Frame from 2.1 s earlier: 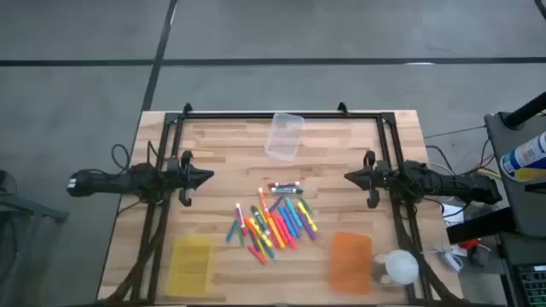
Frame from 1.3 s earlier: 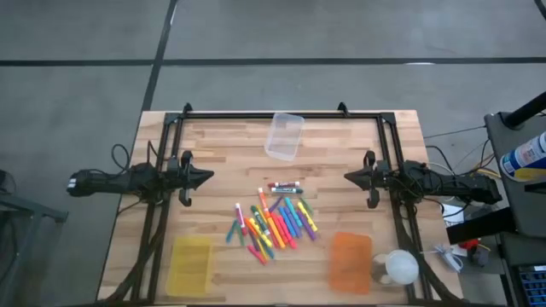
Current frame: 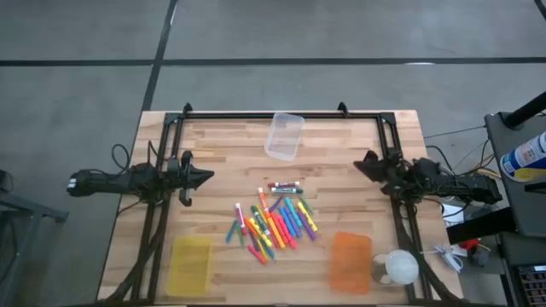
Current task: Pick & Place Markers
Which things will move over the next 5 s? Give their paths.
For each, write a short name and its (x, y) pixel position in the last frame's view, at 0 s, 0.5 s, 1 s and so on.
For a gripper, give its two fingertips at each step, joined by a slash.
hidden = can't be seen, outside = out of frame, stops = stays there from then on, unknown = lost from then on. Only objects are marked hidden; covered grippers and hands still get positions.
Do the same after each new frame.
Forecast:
red-capped dry-erase marker: (283, 184) (283, 184) (283, 184) (283, 184) (283, 184) (283, 182) (283, 178) (278, 141) (286, 125) (283, 132) (282, 141)
robot's left gripper: (213, 174)/(213, 174) (213, 166)/(213, 166) (199, 148)/(199, 148) (192, 143)/(192, 143) stops
robot's right gripper: (353, 163)/(353, 162) (347, 160)/(347, 160) (300, 179)/(302, 173) (288, 185)/(289, 178) (291, 189)/(291, 180) (292, 189)/(292, 183) (289, 185)/(289, 182) (280, 152)/(282, 150) (285, 136)/(288, 136) (284, 143)/(288, 143) (276, 150)/(283, 147)

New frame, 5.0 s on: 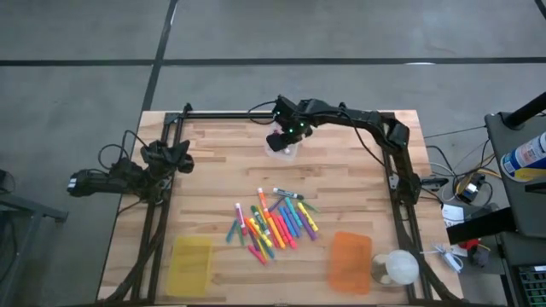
dark teal dry-erase marker: (288, 194) (288, 194) (288, 194) (288, 194) (289, 193) (283, 188) (282, 153) (287, 134) (291, 136) (293, 137) (295, 138)
robot's right gripper: (276, 150)/(283, 147) (277, 187)/(279, 180) (291, 200)/(292, 193) (295, 199)/(296, 193) (294, 199)/(295, 194) (291, 197)/(292, 194) (274, 158)/(276, 157) (283, 135)/(285, 134) (284, 145)/(286, 145) (284, 144)/(288, 143) (278, 140)/(284, 139)

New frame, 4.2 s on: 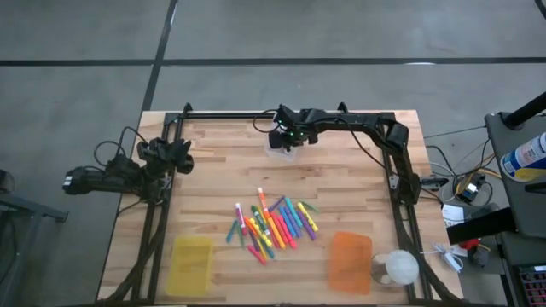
orange dry-erase marker: (264, 203) (264, 203) (264, 203) (264, 203) (264, 203) (264, 203) (264, 203) (264, 203) (263, 198) (265, 167) (273, 144)
thin green marker: (310, 206) (310, 206) (310, 206) (310, 206) (310, 206) (310, 206) (310, 206) (310, 206) (317, 204) (322, 202) (324, 202)
yellow marker: (307, 217) (307, 217) (307, 217) (307, 217) (307, 217) (307, 217) (307, 217) (308, 217) (314, 214) (321, 211) (323, 211)
purple marker: (306, 225) (306, 225) (306, 225) (306, 225) (306, 225) (306, 225) (306, 225) (306, 225) (311, 224) (317, 222) (319, 222)
robot's right gripper: (284, 145)/(287, 144) (283, 144)/(288, 143) (269, 137)/(275, 136) (246, 151)/(250, 148) (242, 183)/(245, 180) (249, 200)/(256, 197) (256, 203)/(263, 199) (260, 202)/(265, 198) (260, 198)/(262, 197) (252, 162)/(254, 161) (268, 131)/(270, 130)

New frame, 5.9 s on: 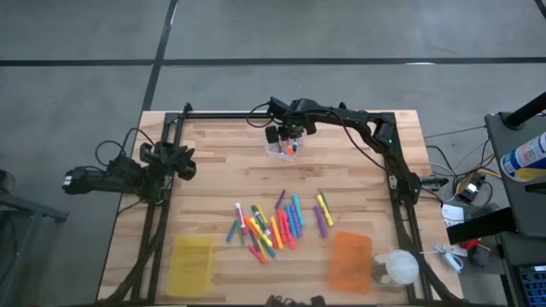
robot's left gripper: (200, 153)/(195, 150) (200, 153)/(195, 150) (200, 153)/(195, 150) (200, 153)/(195, 150) (200, 153)/(195, 150) (200, 154)/(195, 151) (200, 154)/(195, 151) (200, 156)/(195, 154) (196, 166)/(190, 164) (195, 170)/(190, 167) (195, 171)/(190, 168)
robot's right gripper: (284, 138)/(287, 138) (285, 139)/(287, 139) (283, 139)/(287, 138) (278, 139)/(286, 138) (251, 146)/(259, 142) (242, 189)/(248, 182) (243, 205)/(249, 198) (241, 210)/(248, 204) (247, 216)/(255, 212) (253, 224)/(261, 219) (254, 225)/(261, 220)

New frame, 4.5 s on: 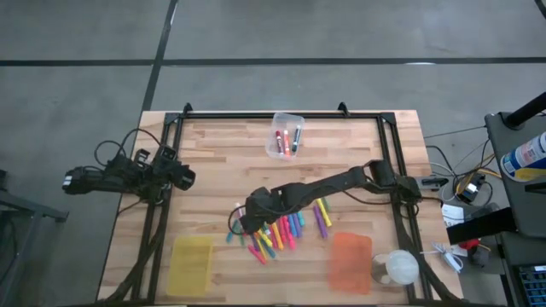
green dry-erase marker: (260, 220) (261, 220) (261, 220) (261, 220) (259, 219) (257, 206) (269, 169) (279, 138) (281, 136) (283, 135) (282, 140)
robot's right gripper: (253, 224)/(261, 219) (254, 225)/(261, 220) (254, 223)/(261, 218) (256, 221)/(262, 217) (252, 221)/(256, 219) (248, 211)/(251, 209) (260, 163)/(264, 161) (279, 132)/(283, 131) (282, 132)/(286, 131) (284, 136)/(287, 135) (278, 135)/(285, 134)

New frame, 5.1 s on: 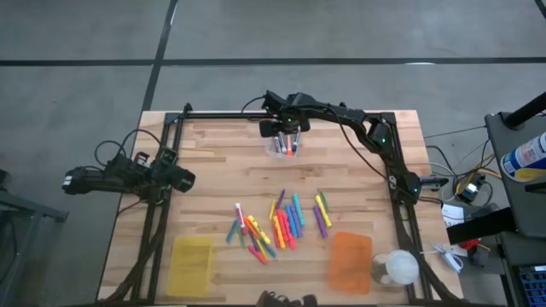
pink dry-erase marker: (241, 219) (241, 219) (241, 219) (241, 219) (241, 219) (241, 219) (241, 219) (243, 218) (243, 214) (238, 207) (234, 200)
robot's left gripper: (194, 174)/(189, 171) (194, 176)/(188, 173) (202, 184)/(197, 182) (217, 193)/(216, 193) (224, 199)/(225, 203) (235, 200)/(233, 206) (239, 207)/(236, 211) (242, 207)/(238, 211) (240, 207)/(237, 211) (232, 205)/(231, 208) (225, 194)/(224, 197)
robot's right gripper: (275, 135)/(283, 134) (259, 146)/(266, 145) (240, 177)/(246, 173) (250, 195)/(255, 187) (263, 214)/(266, 206) (270, 231)/(272, 222) (276, 236)/(278, 229) (277, 236)/(278, 229) (277, 233)/(278, 228) (277, 211)/(279, 206) (278, 177)/(281, 173)

